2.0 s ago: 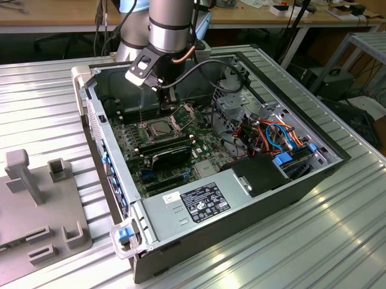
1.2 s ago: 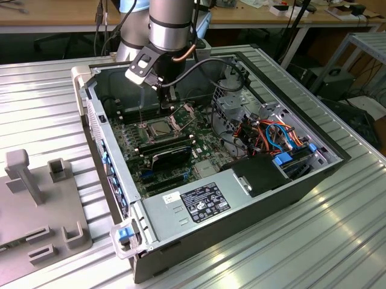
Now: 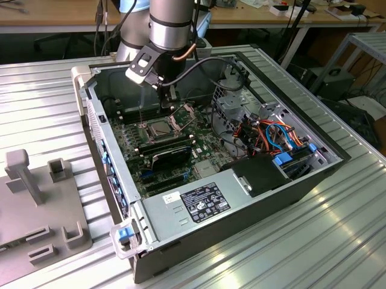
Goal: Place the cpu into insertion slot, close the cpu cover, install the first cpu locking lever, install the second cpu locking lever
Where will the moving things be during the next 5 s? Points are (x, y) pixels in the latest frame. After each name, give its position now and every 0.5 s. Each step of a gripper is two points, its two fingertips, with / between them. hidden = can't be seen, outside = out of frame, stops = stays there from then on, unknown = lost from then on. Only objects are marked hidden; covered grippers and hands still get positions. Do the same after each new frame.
metal CPU socket cover: (182, 118) (182, 118) (182, 118) (182, 118) (182, 118) (182, 118) (182, 118) (180, 118) (178, 117) (175, 117) (173, 116)
gripper: (164, 111)/(164, 111) (169, 108)/(168, 108) (180, 106)/(180, 106) (189, 104)/(189, 104) (197, 102)/(197, 102) (199, 104)/(199, 104) (197, 107)/(197, 107) (191, 109)/(191, 109) (179, 111)/(179, 111) (173, 112)/(173, 112) (171, 113)/(171, 113)

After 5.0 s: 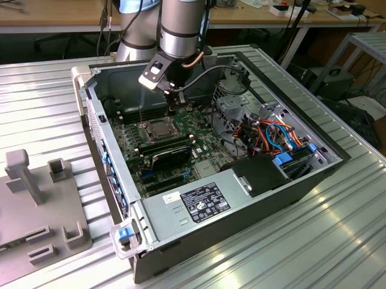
metal CPU socket cover: (173, 116) (167, 120) (162, 127) stops
gripper: (171, 113)/(171, 113) (166, 117)/(166, 117) (162, 120)/(162, 120) (159, 123)/(159, 123) (156, 123)/(156, 123) (160, 122)/(160, 122) (162, 121)/(162, 121) stops

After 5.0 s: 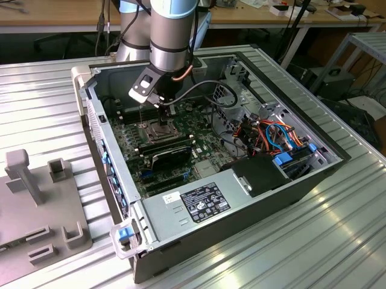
gripper: (163, 123)/(163, 123) (163, 122)/(163, 122) (164, 118)/(164, 118) (165, 113)/(165, 113) (165, 109)/(165, 109) (166, 103)/(165, 103) stops

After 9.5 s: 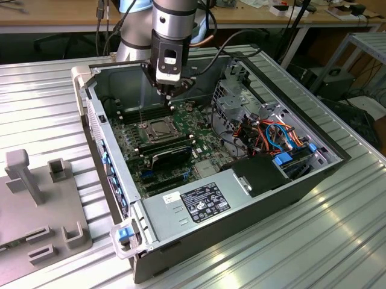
gripper: (165, 103)/(165, 103) (163, 103)/(162, 103) (160, 104)/(160, 104) (158, 104)/(158, 104) (157, 104)/(157, 104) (150, 105)/(150, 105) (145, 106)/(145, 106) stops

